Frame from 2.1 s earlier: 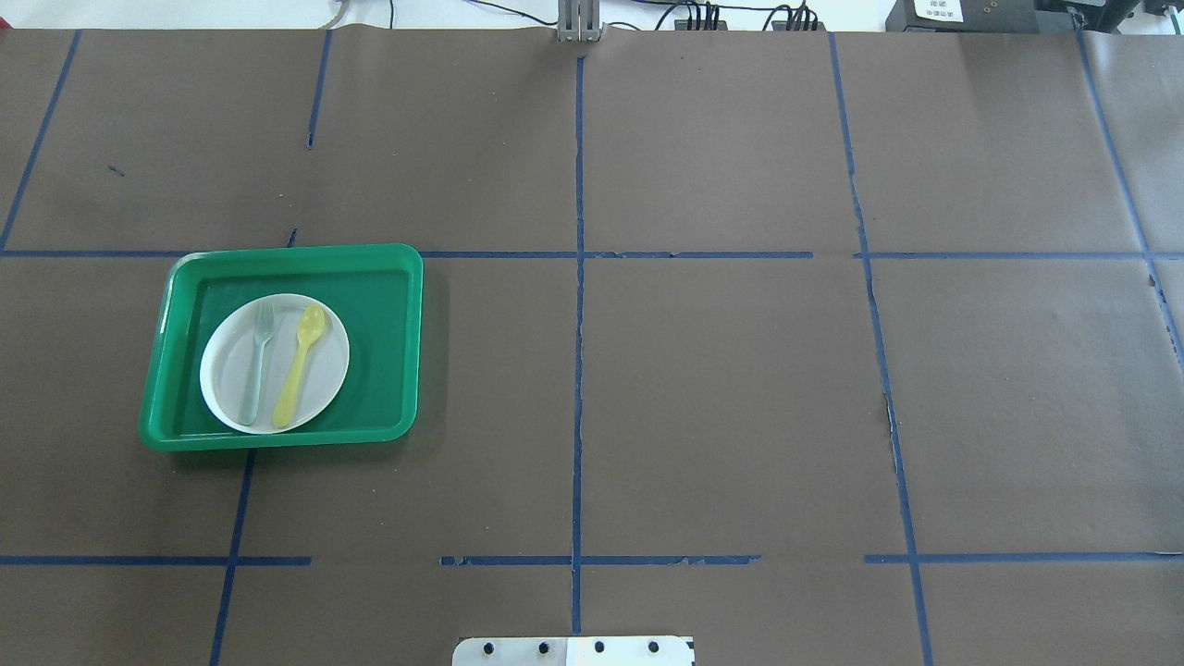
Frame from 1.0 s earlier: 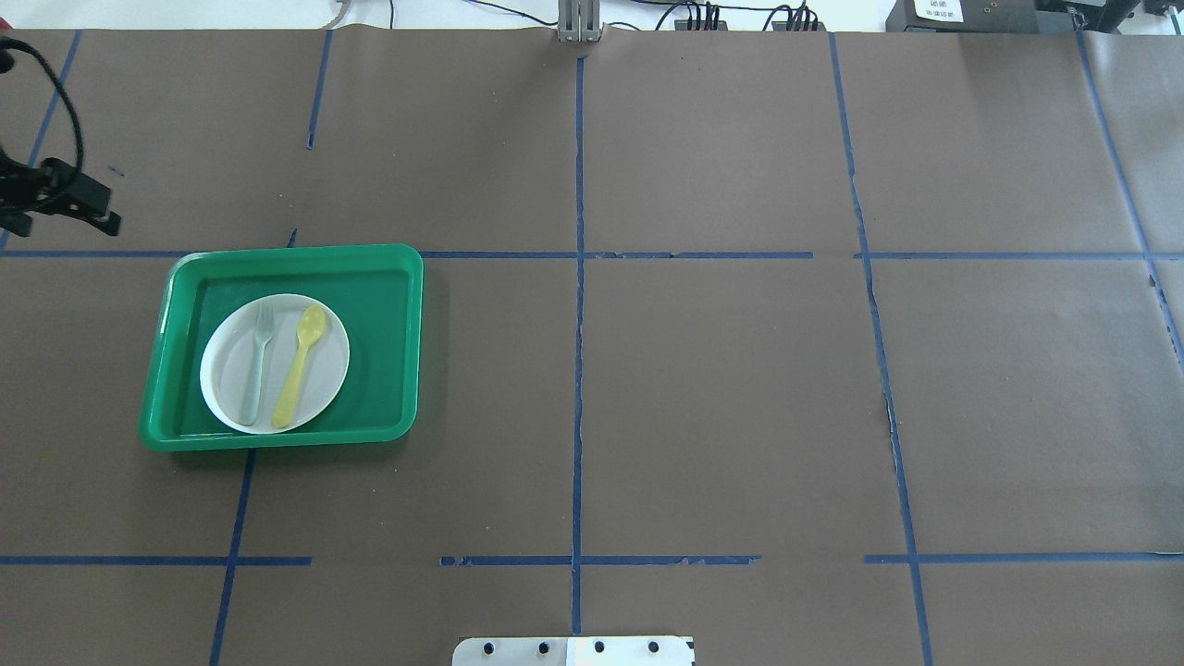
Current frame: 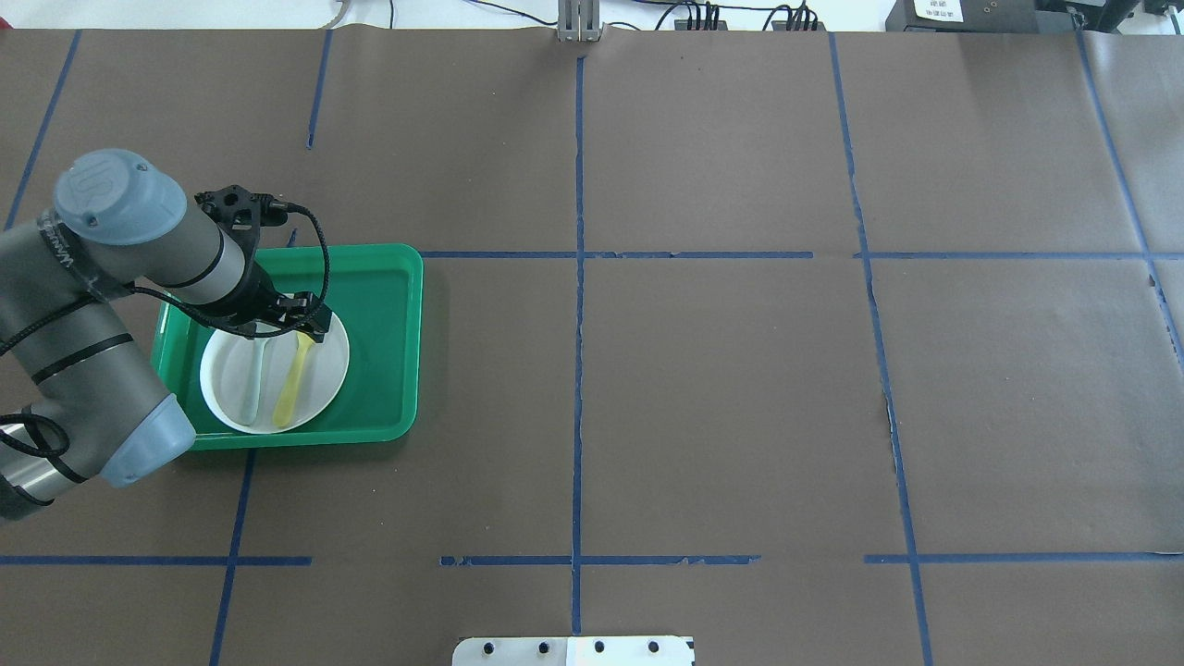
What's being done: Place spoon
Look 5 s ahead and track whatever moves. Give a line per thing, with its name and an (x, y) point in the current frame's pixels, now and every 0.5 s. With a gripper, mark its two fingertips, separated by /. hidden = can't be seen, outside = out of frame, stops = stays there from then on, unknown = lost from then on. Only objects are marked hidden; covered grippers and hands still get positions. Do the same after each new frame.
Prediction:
yellow plastic spoon: (300, 364) (300, 364) (300, 364) (301, 364) (301, 364) (298, 363) (298, 362) (299, 344) (301, 325) (316, 320) (361, 341)
robot's left gripper: (254, 330)/(317, 335) (270, 349)/(317, 353) (276, 356)/(319, 360) (283, 358)/(319, 362) (292, 358)/(314, 360) (292, 360)/(308, 362) (293, 361)/(306, 362) (272, 355)/(283, 357) (248, 309)/(261, 310) (319, 310)/(331, 309) (361, 338)/(372, 337)

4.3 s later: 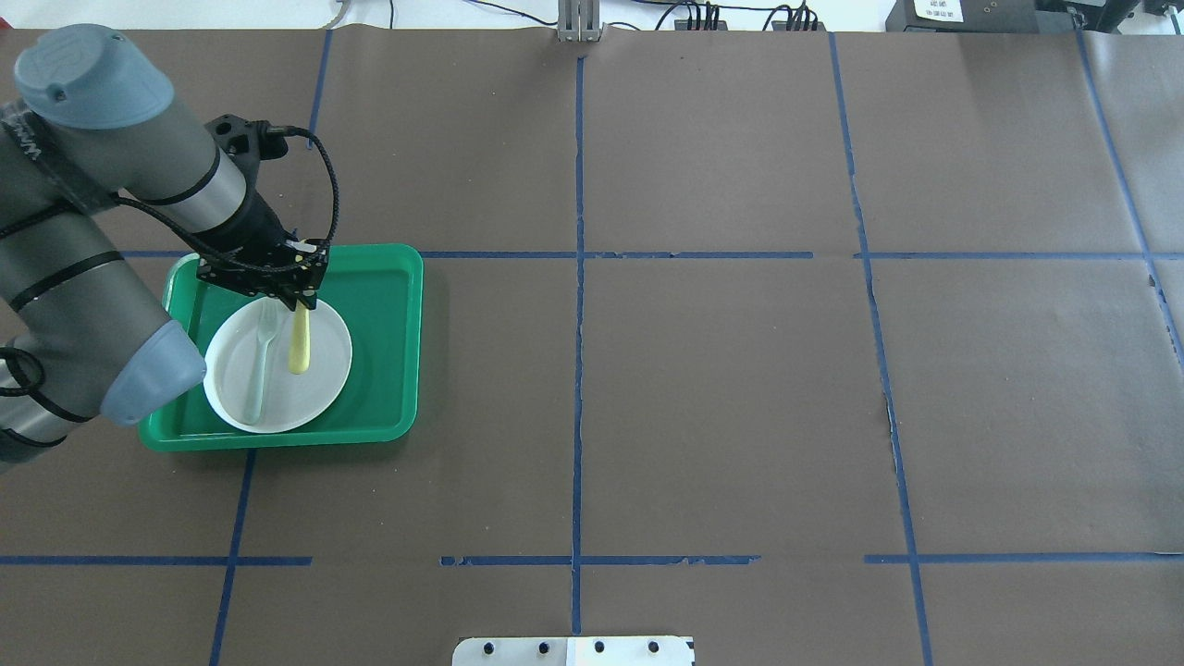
yellow plastic spoon: (302, 313) (346, 334) (371, 351) (377, 362) stops
robot's left gripper: (294, 305)/(306, 304) (353, 329)/(365, 327) (367, 353)/(378, 353) (370, 360)/(382, 359) (343, 356)/(401, 352) (332, 327)/(399, 321) (273, 235)/(348, 223) (115, 151)/(198, 156) outside outside outside

